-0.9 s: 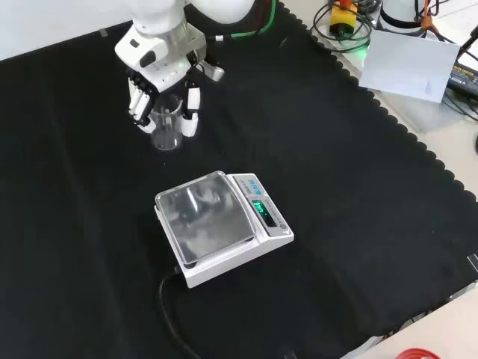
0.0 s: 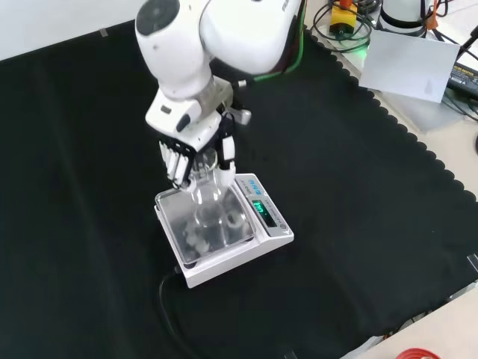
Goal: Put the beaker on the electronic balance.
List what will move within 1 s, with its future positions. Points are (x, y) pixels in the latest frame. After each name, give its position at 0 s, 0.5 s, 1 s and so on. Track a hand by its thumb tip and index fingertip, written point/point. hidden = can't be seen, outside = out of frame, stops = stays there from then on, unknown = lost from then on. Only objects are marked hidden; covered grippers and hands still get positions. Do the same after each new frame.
clear glass beaker: (205, 177) (214, 197) (218, 200)
white five-fingered robot hand: (224, 183)/(190, 188) (235, 205)/(201, 214) (261, 208)/(181, 235)

